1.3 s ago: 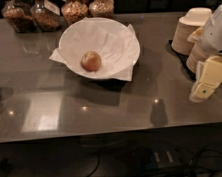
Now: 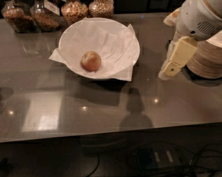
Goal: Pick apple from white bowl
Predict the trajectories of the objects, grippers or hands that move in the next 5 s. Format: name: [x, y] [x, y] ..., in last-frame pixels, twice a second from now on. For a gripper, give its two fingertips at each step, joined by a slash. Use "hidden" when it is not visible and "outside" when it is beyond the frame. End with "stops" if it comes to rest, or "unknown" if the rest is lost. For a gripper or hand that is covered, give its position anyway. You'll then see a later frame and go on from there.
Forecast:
robot gripper: [163, 76]/[165, 21] [141, 67]/[145, 18] [120, 58]/[125, 15] [116, 59]/[121, 15] [110, 60]/[115, 18] [103, 60]/[106, 25] [97, 58]/[99, 37] [94, 64]/[97, 42] [91, 68]/[93, 47] [88, 70]/[91, 50] [89, 69]/[91, 51]

